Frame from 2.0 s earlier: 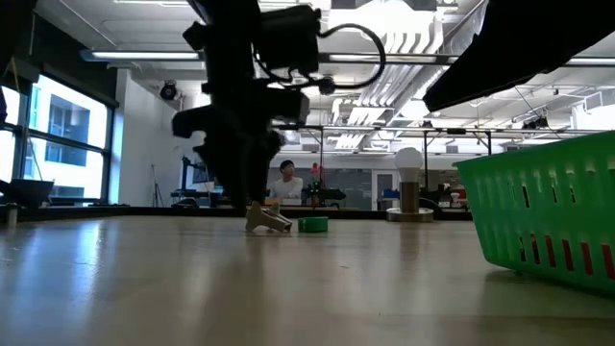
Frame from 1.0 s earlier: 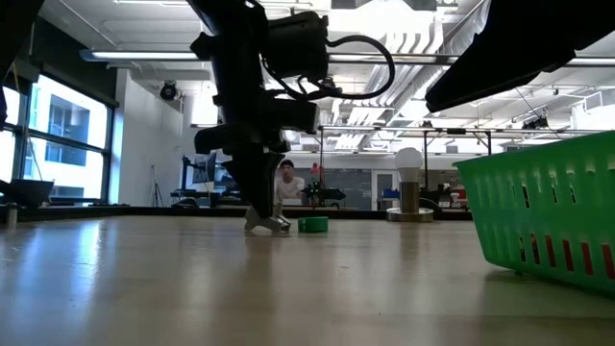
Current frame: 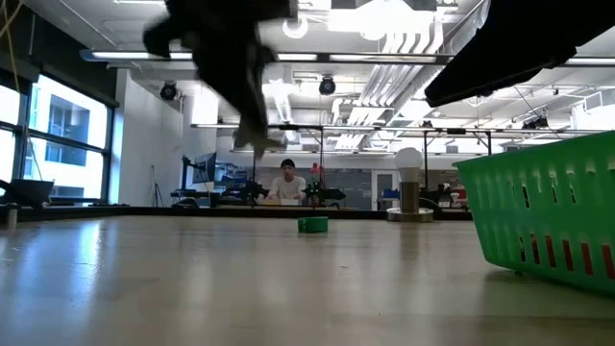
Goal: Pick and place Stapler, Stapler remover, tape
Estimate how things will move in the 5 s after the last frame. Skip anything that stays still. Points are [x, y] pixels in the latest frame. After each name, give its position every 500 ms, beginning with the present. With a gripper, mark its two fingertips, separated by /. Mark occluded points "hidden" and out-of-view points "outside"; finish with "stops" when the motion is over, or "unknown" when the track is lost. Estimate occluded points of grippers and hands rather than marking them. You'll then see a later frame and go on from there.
robot's left gripper: [262, 133]/[262, 133] outside outside outside outside outside outside outside outside outside outside
robot's right gripper: [420, 102]/[423, 106] [402, 74]/[409, 81] outside outside outside outside outside outside outside outside outside

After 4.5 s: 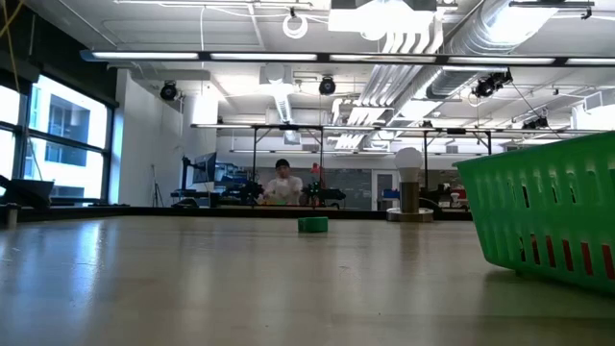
robot's left gripper: outside outside outside outside [195, 14]/[193, 13] [188, 45]/[185, 47] [209, 48]/[207, 53] [172, 81]/[166, 84] [119, 84]/[110, 88] [136, 51]/[132, 52] [143, 49]/[139, 50]
robot's right gripper: outside outside outside [468, 34]/[470, 36] outside outside [589, 65]/[571, 85] [381, 131]/[374, 129] [310, 116]/[304, 117] [310, 182]/[300, 178] [324, 222]/[312, 217]

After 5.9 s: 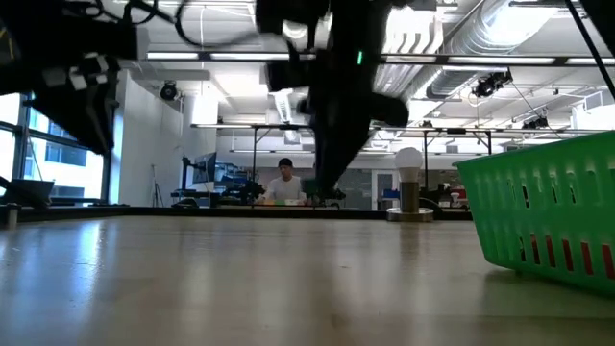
robot's left gripper: [113, 145]/[107, 150] [113, 165]/[105, 170] [153, 150]/[143, 155] [176, 134]/[169, 140] [219, 64]/[217, 68] outside outside outside outside [137, 61]/[137, 61] [119, 70]/[119, 70]
robot's right gripper: [315, 200]/[314, 198] outside outside [545, 151]/[544, 149] outside outside outside outside outside [498, 61]/[498, 61] [483, 92]/[483, 92]

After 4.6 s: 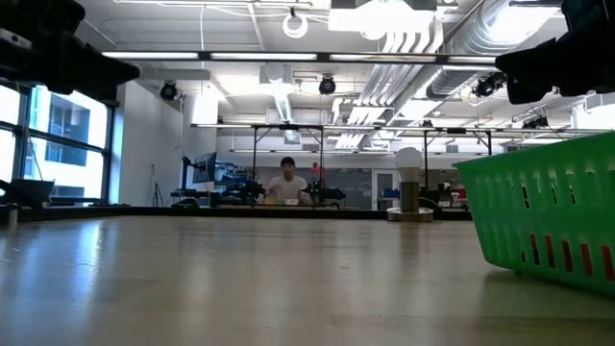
robot's left gripper: [137, 72]/[137, 72] [115, 69]/[115, 69] [100, 62]/[100, 62] [98, 62]/[98, 62] [96, 62]/[96, 62] [103, 64]/[103, 64] [126, 67]/[126, 67] [121, 64]/[121, 64] stops
robot's right gripper: [497, 61]/[497, 61] [480, 96]/[480, 96] [475, 90]/[475, 90] [481, 55]/[481, 55] [475, 69]/[475, 69] stops

